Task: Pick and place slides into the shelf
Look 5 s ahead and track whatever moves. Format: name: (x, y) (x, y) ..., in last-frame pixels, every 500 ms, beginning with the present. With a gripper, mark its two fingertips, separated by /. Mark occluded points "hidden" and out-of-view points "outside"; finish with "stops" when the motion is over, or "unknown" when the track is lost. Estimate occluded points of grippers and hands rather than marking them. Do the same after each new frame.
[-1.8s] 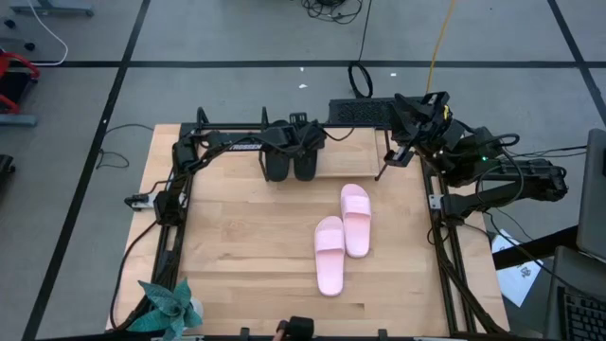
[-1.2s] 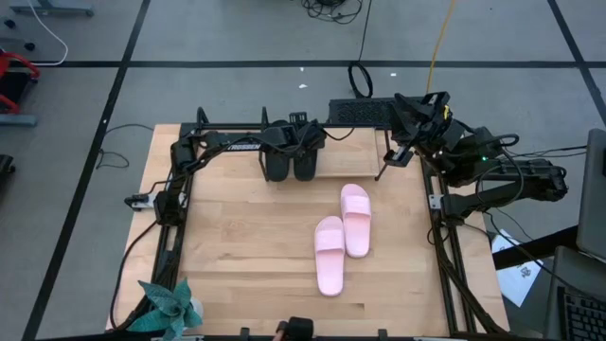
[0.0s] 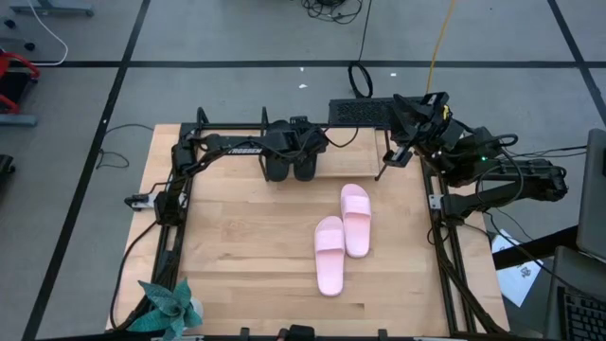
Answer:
robot's left gripper: (306, 134)/(307, 143) (308, 136)/(309, 144) (309, 139)/(310, 148) (301, 130)/(303, 140) (253, 139)/(259, 148) (246, 152)/(252, 160) (244, 165)/(250, 175) (245, 173)/(250, 182) stops
robot's right gripper: (390, 103)/(395, 95) (389, 103)/(394, 96) (389, 103)/(394, 96) (359, 130)/(363, 122) (351, 192)/(351, 183) (345, 226)/(343, 218) (342, 243)/(340, 234) (326, 268)/(322, 253) (330, 266)/(327, 252) (334, 258)/(332, 244) (334, 257)/(333, 244)

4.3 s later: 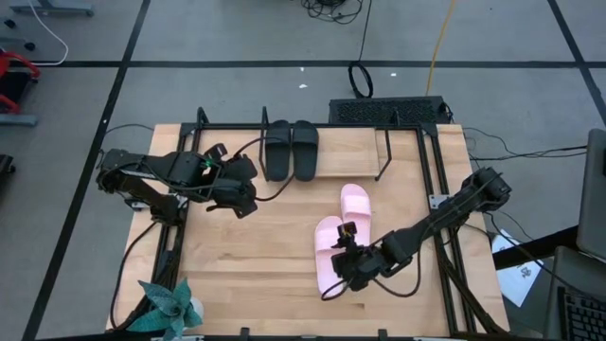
pink slide sandal: (329, 256) (329, 256) (329, 256) (330, 254) (331, 233) (332, 185) (336, 158) (337, 150) (335, 148) stops
robot's right gripper: (335, 260)/(333, 247) (334, 256)/(332, 242) (333, 252)/(332, 239) (332, 244)/(332, 237) (327, 230)/(327, 230) (335, 168)/(335, 168) (341, 138)/(341, 138) (338, 134)/(338, 134) (337, 131)/(337, 131) (334, 135)/(334, 135) (332, 136)/(332, 136)

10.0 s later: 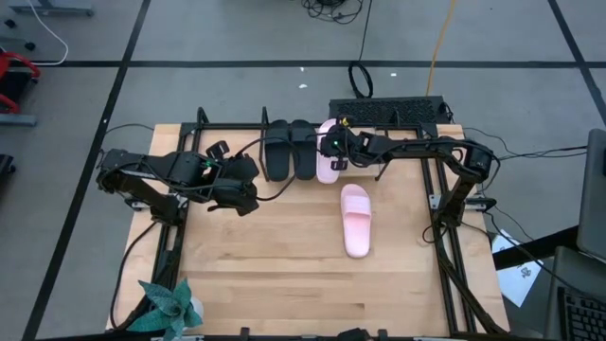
pink slide sandal: (356, 220) (356, 220) (356, 220) (356, 220) (356, 219) (358, 210) (364, 216) (369, 164) (364, 148) stops
robot's right gripper: (331, 140)/(332, 132) (329, 145)/(329, 137) (330, 173)/(330, 164) (355, 219)/(355, 210) (361, 211)/(361, 203) (359, 199)/(360, 197) (367, 197)/(367, 197) (379, 148)/(379, 148) (374, 130)/(374, 130) stops

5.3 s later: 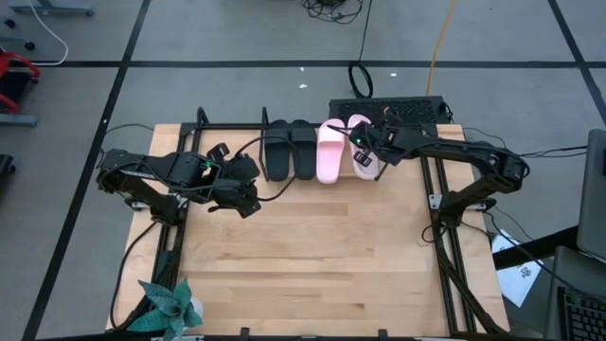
robot's right gripper: (372, 133)/(372, 133) (370, 138)/(370, 138) (363, 143)/(363, 143) (362, 144)/(362, 144) (361, 146)/(362, 144) (362, 142)/(364, 138) (361, 139)/(362, 135) (360, 138)/(361, 134) (359, 140)/(362, 132) (359, 142)/(363, 132) (355, 147)/(358, 137)

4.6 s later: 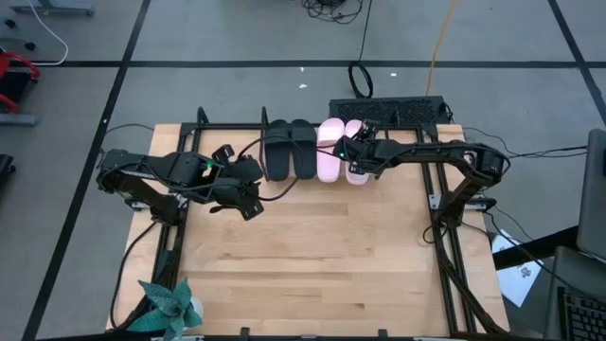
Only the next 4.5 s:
robot's left gripper: (255, 173)/(260, 183) (252, 172)/(257, 182) (224, 202)/(227, 212) (221, 226)/(224, 236) (235, 196)/(236, 204) (249, 193)/(250, 201) (237, 191)/(237, 199) (236, 196)/(236, 204) stops
robot's right gripper: (358, 143)/(362, 133) (355, 148)/(358, 137) (362, 174)/(371, 162) (368, 203)/(372, 193) (385, 171)/(389, 161) (377, 186)/(379, 175) (382, 179)/(386, 170) (379, 188)/(381, 179) stops

